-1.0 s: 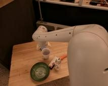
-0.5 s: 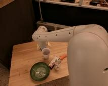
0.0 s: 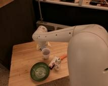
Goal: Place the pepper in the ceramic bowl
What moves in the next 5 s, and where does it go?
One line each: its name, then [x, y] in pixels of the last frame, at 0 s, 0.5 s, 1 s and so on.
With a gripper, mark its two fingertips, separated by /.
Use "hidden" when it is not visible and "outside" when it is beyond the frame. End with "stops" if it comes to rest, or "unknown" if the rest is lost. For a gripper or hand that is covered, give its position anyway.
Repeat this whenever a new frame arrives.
robot's right gripper: [38, 48]/[49, 46] [38, 48]/[49, 46] [38, 48]/[49, 46] [43, 48]/[54, 48] [53, 49]/[64, 53] [56, 51]/[66, 57] [54, 54]/[62, 60] [54, 54]/[63, 60] [55, 53]/[63, 60] [56, 53]/[64, 59] [56, 54]/[62, 58]

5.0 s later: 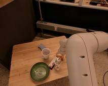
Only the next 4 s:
orange pepper: [63, 57] [61, 55] [59, 52] [56, 47] [51, 47] [42, 57] [34, 67] [35, 68] [37, 67]
robot's right gripper: [56, 54]/[62, 58] [59, 56]/[60, 56] [58, 54]/[59, 55] [57, 48]/[58, 49] [52, 48]/[52, 48] [42, 57]/[43, 57] [32, 69]/[33, 69] [31, 72]/[34, 70] [32, 71]/[41, 66]

